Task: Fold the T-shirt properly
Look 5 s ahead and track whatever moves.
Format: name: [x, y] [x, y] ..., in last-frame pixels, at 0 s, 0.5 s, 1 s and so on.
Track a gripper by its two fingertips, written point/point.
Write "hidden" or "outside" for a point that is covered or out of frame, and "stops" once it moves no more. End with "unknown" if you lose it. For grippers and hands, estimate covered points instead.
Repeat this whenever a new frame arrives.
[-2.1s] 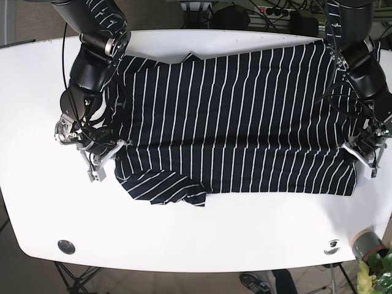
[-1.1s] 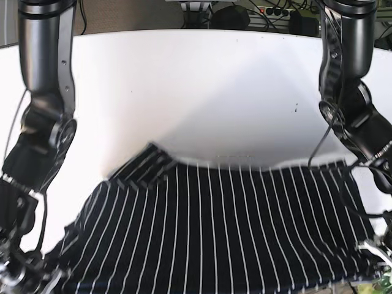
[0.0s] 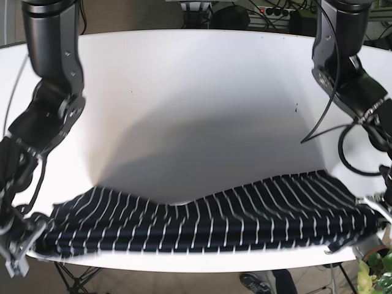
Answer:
navy T-shirt with white stripes: [214, 221] [204, 180] [197, 144] [199, 132] [201, 123] [202, 118] [202, 118] [202, 118] [204, 123] [212, 121] [219, 119]
robot's left gripper: [378, 228]/[378, 228] [358, 176]/[357, 176] [353, 124]/[353, 124] [358, 103]/[358, 103] [364, 88]/[347, 85] [379, 94]/[358, 89] [348, 108]/[334, 105] [336, 92]/[330, 90] [337, 92]/[331, 91] [355, 85]/[347, 83] [366, 120]/[347, 116]
robot's right gripper: [36, 243]/[34, 243] [38, 169]/[37, 169] [52, 123]/[51, 123] [61, 95]/[59, 95] [73, 73]/[58, 74] [90, 75]/[61, 79] [104, 90]/[75, 97] [94, 83]/[87, 84] [99, 89]/[92, 90] [97, 90]/[90, 91] [99, 133]/[76, 135]

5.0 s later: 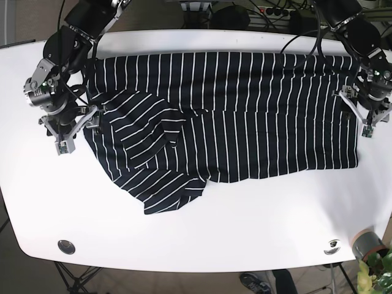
navy T-shirt with white stripes: [219, 119] [219, 119] [219, 119] [219, 119] [219, 119] [219, 119] [219, 119] [219, 119] [221, 122] [226, 131] [222, 126]
robot's left gripper: [366, 120]/[347, 116] [354, 164]/[335, 158] [353, 171]/[334, 165] [358, 164]/[339, 158] [366, 167]/[346, 163] [383, 163]/[359, 169] [366, 154]/[344, 160] [349, 164]/[334, 167] [343, 170]/[342, 170] [356, 181]/[355, 181] [359, 169]/[357, 169]
robot's right gripper: [99, 133]/[76, 135] [121, 182]/[97, 183] [133, 202]/[112, 202] [124, 181]/[103, 180] [143, 182]/[123, 181] [135, 179]/[133, 179] [135, 179]/[134, 179] [135, 179]/[133, 179] [134, 184]/[133, 184] [116, 196]/[115, 197] [98, 184]/[97, 185]

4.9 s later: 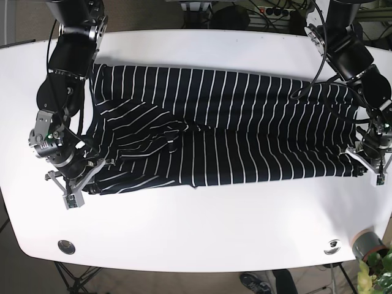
navy T-shirt with white stripes: [223, 128] [221, 120] [221, 120] [221, 120] [222, 119] [223, 119] [224, 118] [225, 111] [226, 108] stops
robot's left gripper: [360, 172]/[359, 172] [357, 152]/[356, 152] [356, 146]/[355, 146] [355, 146]/[354, 146] [356, 146]/[354, 146] [355, 147]/[354, 147] [361, 152]/[360, 152] [368, 149]/[367, 149] [365, 126]/[364, 126] [371, 124]/[349, 120] [376, 139]/[356, 136]
robot's right gripper: [98, 188]/[96, 188] [97, 152]/[96, 152] [118, 165]/[94, 168] [150, 166]/[119, 168] [146, 166]/[136, 166] [140, 178]/[138, 178] [124, 172]/[122, 173] [113, 136]/[112, 136] [118, 111]/[112, 112] [142, 127]/[116, 131] [152, 157]/[128, 160]

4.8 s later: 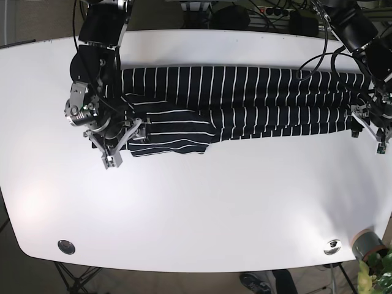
navy T-shirt with white stripes: [227, 106] [227, 106] [225, 107] [223, 108] [223, 108] [223, 106] [224, 106] [223, 108] [218, 122] [207, 138] [206, 138]
robot's left gripper: [376, 140]/[355, 137] [364, 129]/[344, 125] [363, 122]/[343, 118] [354, 119]/[334, 115] [353, 120]/[333, 117] [354, 120]/[335, 117] [355, 121]/[336, 118] [355, 121]/[336, 118] [346, 133]/[326, 128] [342, 147]/[323, 143] [360, 134]/[341, 137]
robot's right gripper: [147, 143]/[122, 147] [146, 163]/[125, 164] [153, 152]/[134, 153] [146, 154]/[144, 154] [136, 151]/[134, 151] [125, 131]/[122, 131] [143, 128]/[117, 131] [171, 104]/[150, 110] [153, 135]/[135, 137] [126, 148]/[108, 150] [129, 148]/[111, 150]

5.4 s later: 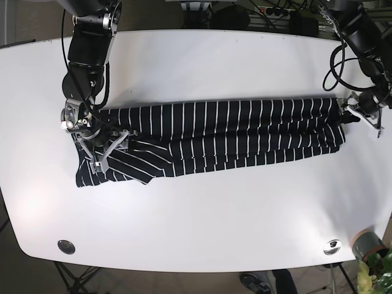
navy T-shirt with white stripes: [206, 138] [206, 138] [206, 138] [207, 139] [197, 141] [182, 143] [175, 144] stops
robot's left gripper: [350, 123]/[332, 126] [342, 128]/[325, 132] [334, 130]/[319, 134] [326, 131]/[324, 131] [322, 155]/[321, 154] [263, 159]/[262, 158] [235, 165]/[233, 164] [220, 163]/[211, 157] [217, 176]/[198, 162] [267, 173]/[248, 165] [272, 160]/[269, 158]
robot's right gripper: [130, 149]/[111, 150] [131, 148]/[112, 149] [131, 147]/[113, 148] [131, 147]/[113, 148] [131, 147]/[113, 148] [132, 148]/[114, 149] [134, 149]/[116, 149] [134, 149]/[116, 149] [135, 150]/[116, 150] [136, 161]/[117, 161] [89, 179]/[71, 167]

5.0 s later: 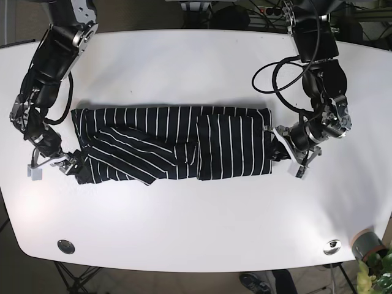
navy T-shirt with white stripes: [173, 144] [173, 144] [175, 144] [179, 143] [176, 145] [184, 150] [204, 148] [209, 149] stops
robot's left gripper: [272, 160]/[269, 158] [266, 154]/[263, 153] [270, 151]/[267, 150] [269, 145]/[266, 144] [263, 144]/[260, 143] [264, 144]/[261, 143] [251, 143]/[248, 142] [250, 143]/[247, 142] [250, 143]/[247, 142] [251, 143]/[248, 142] [266, 163]/[263, 163]
robot's right gripper: [89, 179]/[71, 167] [81, 160]/[69, 144] [117, 162]/[103, 149] [115, 150]/[114, 149] [108, 158]/[106, 158] [128, 168]/[126, 168] [183, 159]/[180, 159] [220, 159]/[217, 160] [217, 158]/[213, 159] [243, 149]/[212, 161] [239, 164]/[204, 172]

